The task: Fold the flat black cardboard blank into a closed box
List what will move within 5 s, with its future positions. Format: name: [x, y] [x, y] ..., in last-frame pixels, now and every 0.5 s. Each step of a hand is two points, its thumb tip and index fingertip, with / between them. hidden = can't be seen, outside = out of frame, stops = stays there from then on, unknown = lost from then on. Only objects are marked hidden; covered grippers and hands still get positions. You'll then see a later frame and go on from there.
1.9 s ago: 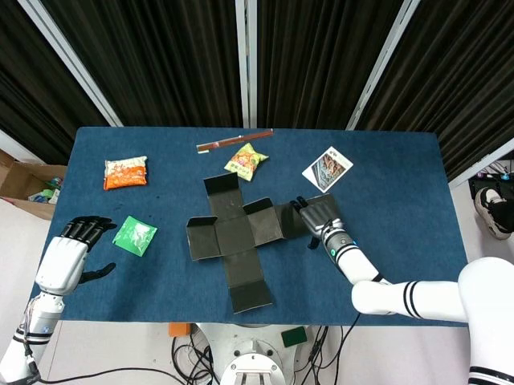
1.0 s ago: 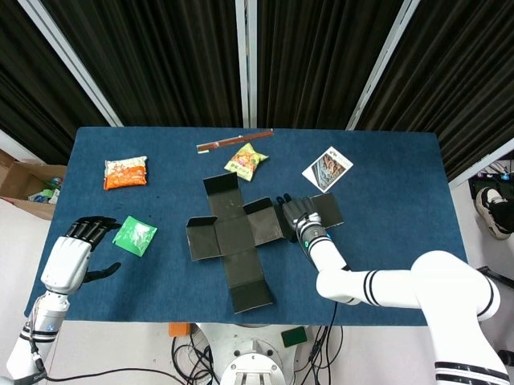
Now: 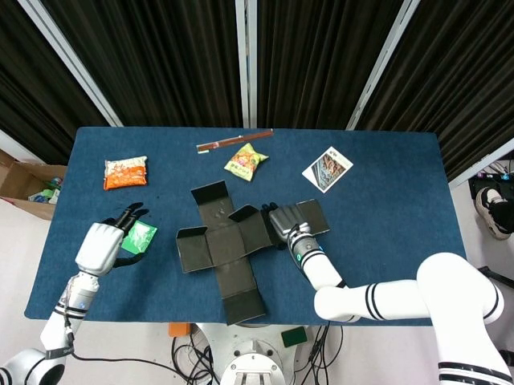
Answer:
black cardboard box: [239, 245] [239, 243] [238, 243] [241, 241] [244, 235] [240, 231] [239, 233] [239, 232] [238, 231] [234, 227] [216, 218]
left robot hand: [144, 254]/[148, 211] [160, 255]/[168, 209] [181, 257]/[188, 207] [206, 258]/[205, 206] [212, 259]/[212, 208] [217, 264]/[220, 214] [220, 265]/[220, 217] [222, 265]/[219, 218] [221, 264]/[216, 220] [217, 261]/[210, 219] [205, 254]/[193, 214]
right robot hand: [279, 248]/[263, 206] [280, 247]/[265, 206] [275, 246]/[259, 205] [267, 241]/[248, 205] [253, 237]/[236, 205] [239, 235]/[223, 209] [234, 236]/[218, 214] [232, 238]/[216, 216] [234, 238]/[211, 212] [242, 238]/[213, 205] [268, 230]/[244, 184]

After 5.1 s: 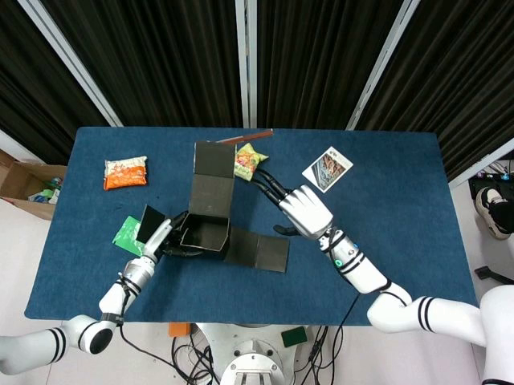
black cardboard box: [212, 216] [201, 199] [197, 188] [207, 193] [208, 199] [211, 204] [222, 212] [226, 217] stops
left robot hand: [202, 253]/[189, 213] [182, 233]/[162, 203] [180, 221]/[165, 203] [193, 228]/[179, 206] [200, 240]/[189, 208] [207, 247]/[199, 207] [219, 257]/[213, 213] [218, 262]/[215, 218] [218, 262]/[215, 217] [220, 264]/[217, 217] [224, 264]/[219, 216]
right robot hand: [274, 228]/[251, 180] [316, 229]/[320, 171] [282, 229]/[285, 175] [248, 225]/[240, 177] [242, 229]/[220, 189] [238, 240]/[215, 212] [241, 249]/[221, 227] [243, 256]/[226, 237] [243, 256]/[224, 236] [243, 256]/[228, 238] [246, 257]/[232, 240]

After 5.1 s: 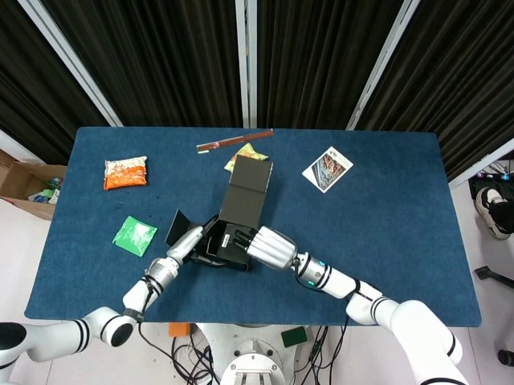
black cardboard box: [230, 219] [227, 217] [227, 215] [228, 214] [226, 212] [227, 210] [226, 205] [225, 197] [229, 191] [234, 182] [247, 168]
left robot hand: [225, 264]/[219, 216] [224, 261]/[218, 218] [224, 260]/[218, 216] [224, 259]/[217, 216] [221, 258]/[217, 215] [220, 257]/[218, 215] [220, 253]/[216, 211] [224, 247]/[215, 206] [227, 244]/[216, 202] [224, 244]/[214, 195] [198, 232]/[181, 181]
right robot hand: [247, 257]/[233, 241] [245, 260]/[230, 245] [247, 257]/[234, 241] [245, 257]/[238, 244] [247, 256]/[239, 243] [258, 255]/[239, 230] [267, 254]/[252, 210] [259, 250]/[269, 201] [245, 241]/[259, 195] [245, 231]/[263, 190] [257, 215]/[278, 176]

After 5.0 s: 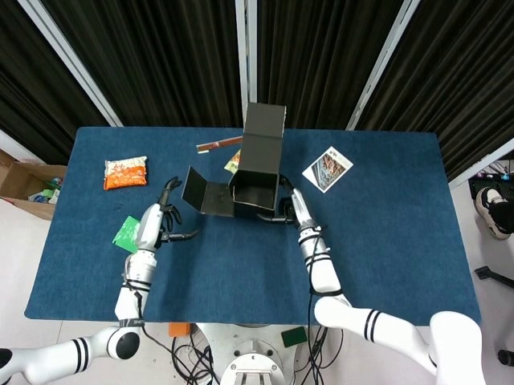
black cardboard box: [247, 168] [246, 168] [242, 180] [242, 189] [239, 193] [238, 199] [236, 202] [232, 209] stops
left robot hand: [198, 232]/[181, 181] [199, 234]/[193, 197] [211, 235]/[210, 203] [218, 232]/[222, 208] [217, 237]/[221, 214] [214, 243]/[224, 219] [215, 247]/[230, 223] [220, 253]/[232, 234] [225, 256]/[234, 242] [228, 256]/[237, 246] [227, 256]/[234, 246]
right robot hand: [257, 215]/[278, 176] [256, 217]/[277, 178] [251, 234]/[268, 192] [245, 246]/[261, 202] [243, 249]/[258, 205] [247, 250]/[259, 206] [248, 251]/[256, 207] [249, 253]/[253, 209] [252, 256]/[256, 212] stops

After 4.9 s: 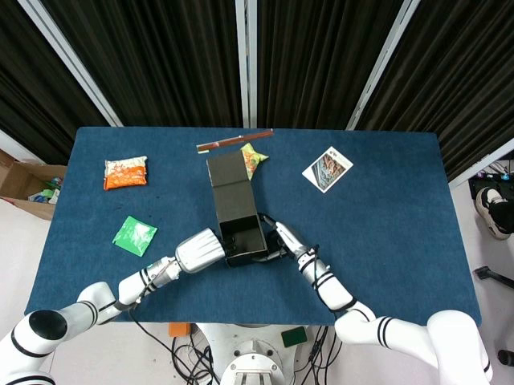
black cardboard box: [235, 210] [232, 204] [232, 196] [230, 189] [232, 189] [233, 190] [233, 190] [235, 189] [240, 191] [249, 199] [242, 239]
left robot hand: [228, 257]/[235, 248] [223, 252]/[231, 240] [215, 246]/[230, 228] [195, 244]/[214, 214] [195, 249]/[203, 204] [204, 250]/[201, 200] [212, 245]/[210, 199] [223, 241]/[216, 199] [231, 245]/[221, 204] [235, 261]/[227, 213] [221, 256]/[222, 209]
right robot hand: [253, 259]/[258, 214] [248, 255]/[254, 210] [246, 246]/[253, 202] [242, 239]/[250, 193] [243, 245]/[252, 197] [268, 245]/[273, 191] [287, 243]/[293, 184] [295, 242]/[301, 186] [290, 231]/[295, 183] [269, 204]/[273, 167] [225, 233]/[222, 191]

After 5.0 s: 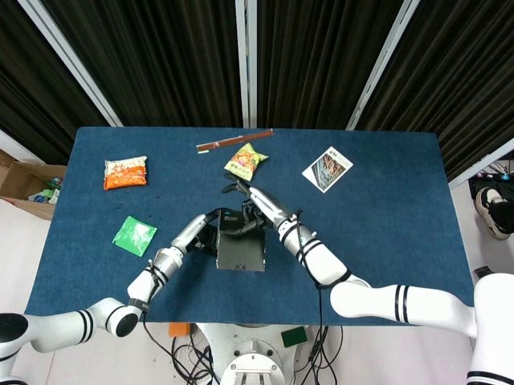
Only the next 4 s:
black cardboard box: [242, 239] [230, 233] [232, 236] [233, 237] [233, 236] [232, 231] [233, 224] [236, 224] [238, 225]
left robot hand: [221, 256]/[222, 209] [212, 248]/[219, 201] [213, 256]/[212, 211] [203, 260]/[200, 212] [183, 248]/[177, 198] [167, 234]/[157, 182] [166, 233]/[155, 179] [142, 234]/[133, 183] [89, 257]/[77, 209]
right robot hand: [225, 233]/[222, 191] [235, 248]/[226, 192] [235, 250]/[226, 195] [236, 252]/[225, 196] [236, 252]/[223, 201] [236, 249]/[222, 208] [242, 245]/[226, 216] [263, 235]/[244, 202] [345, 244]/[341, 196]

